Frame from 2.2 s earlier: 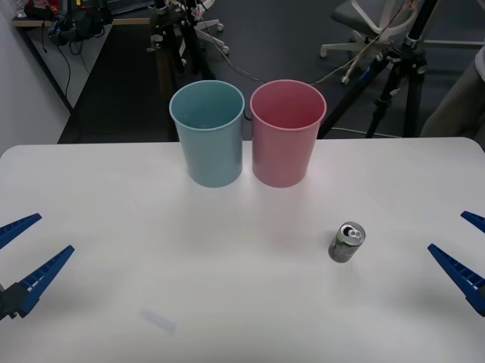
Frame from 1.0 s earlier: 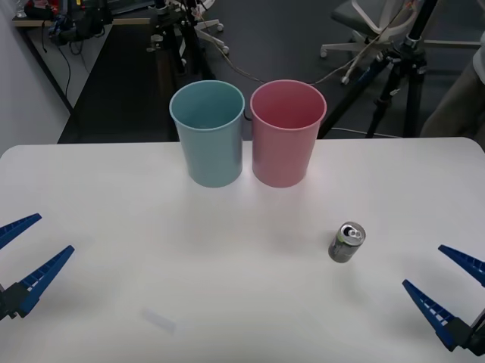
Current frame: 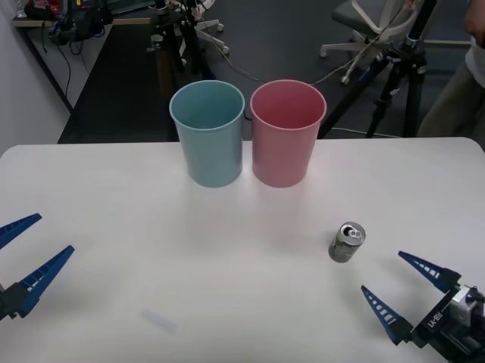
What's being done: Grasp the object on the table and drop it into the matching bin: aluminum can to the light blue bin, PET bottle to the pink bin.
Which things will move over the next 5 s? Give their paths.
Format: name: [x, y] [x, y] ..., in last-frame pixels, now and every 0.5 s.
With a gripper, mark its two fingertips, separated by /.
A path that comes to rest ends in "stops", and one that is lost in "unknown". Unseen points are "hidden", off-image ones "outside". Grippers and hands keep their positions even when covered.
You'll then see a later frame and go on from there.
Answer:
aluminum can: [346, 242] [346, 242] [346, 242] [346, 242] [346, 242] [346, 242] [342, 245] [346, 240] [349, 234] [343, 218] [322, 182]
robot's right gripper: [367, 288]/[401, 257] [350, 277]/[384, 248] [337, 267]/[370, 239] [327, 261]/[358, 234] [319, 253]/[350, 226] [319, 248]/[344, 227] [331, 238]/[333, 236] [334, 236]/[336, 234] [337, 225]/[340, 223] [329, 213]/[331, 210] [308, 171]/[311, 169]

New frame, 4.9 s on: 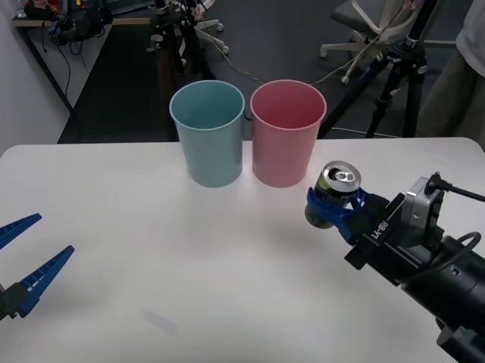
aluminum can: [333, 195] [294, 145] [254, 101] [221, 66] [211, 55] [206, 57] hidden hidden hidden hidden hidden
robot's right gripper: [316, 185]/[319, 182] [280, 132]/[284, 130] [235, 92]/[238, 90] [209, 56]/[212, 55] [201, 48]/[204, 47] [190, 51]/[205, 46] [175, 53]/[221, 40] [175, 53]/[221, 40] [180, 56]/[227, 42] [215, 98]/[259, 77] [279, 134]/[317, 109]

